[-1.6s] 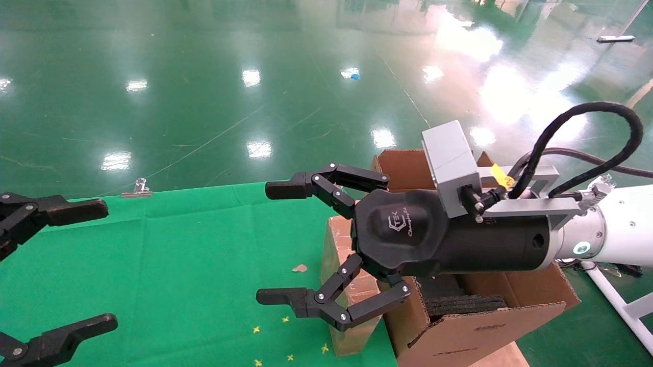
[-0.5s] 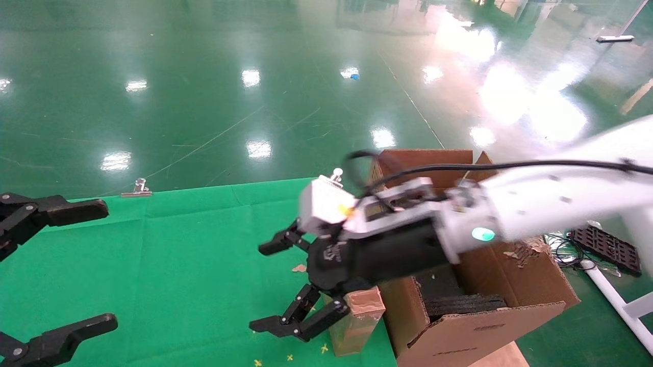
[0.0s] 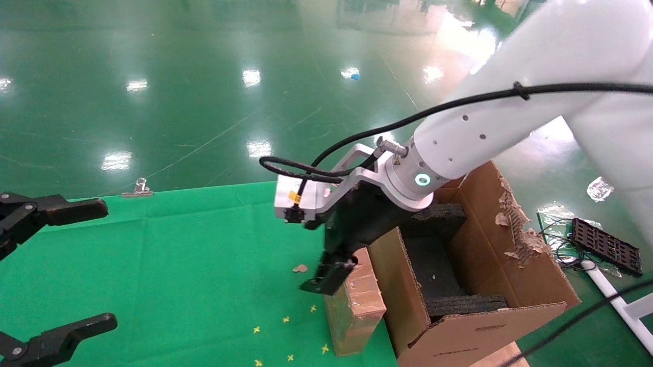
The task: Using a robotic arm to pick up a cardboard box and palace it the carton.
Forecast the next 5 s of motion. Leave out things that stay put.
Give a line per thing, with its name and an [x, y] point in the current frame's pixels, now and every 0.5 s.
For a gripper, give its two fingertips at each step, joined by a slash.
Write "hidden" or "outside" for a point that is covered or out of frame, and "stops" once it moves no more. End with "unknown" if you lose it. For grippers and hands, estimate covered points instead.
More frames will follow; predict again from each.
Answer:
small taped cardboard box: [351, 284] [351, 284] [351, 284] [351, 284] [353, 284] [355, 283] [358, 281] [374, 209] [423, 106] [509, 205] [504, 225]
robot's left gripper: outside/[23, 258] outside/[23, 258] outside/[23, 258] outside/[23, 258] outside/[23, 258] outside/[25, 259] [40, 356]/[36, 266] [53, 327]/[50, 282] [57, 309]/[56, 297] [57, 305]/[56, 300] [56, 316]/[54, 291]
robot's right gripper: [299, 298]/[301, 248] [347, 270]/[350, 224] [359, 284]/[364, 239] [338, 270]/[369, 246] [331, 282]/[367, 265] [337, 294]/[370, 277] [348, 295]/[369, 283] [347, 226]/[355, 221] [433, 130]/[441, 128] [499, 200]/[507, 199] [507, 236]/[515, 235]

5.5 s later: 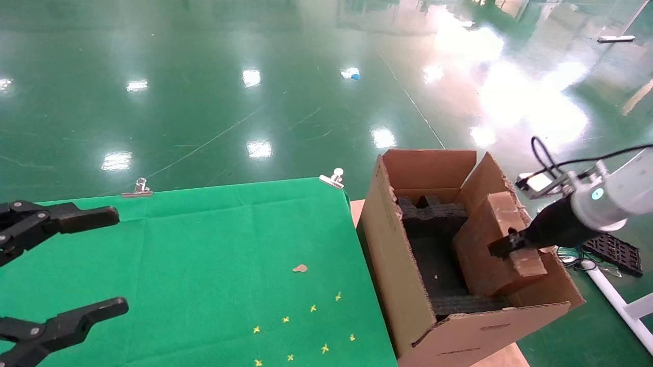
small taped cardboard box: [497, 247] [478, 252] [473, 252] [477, 255] [459, 263] stops
robot's left gripper: [47, 343]/[43, 272] [32, 366]/[28, 261] outside/[23, 258] stops
robot's right gripper: [499, 255]/[506, 254] [475, 263]/[481, 261] [475, 264]/[482, 261] [479, 261]/[492, 256] [469, 219]/[493, 209] [473, 123]/[506, 105] [423, 127]/[451, 105] [352, 174]/[372, 145] [301, 221]/[315, 178] [273, 274]/[280, 205] [273, 305]/[275, 218]

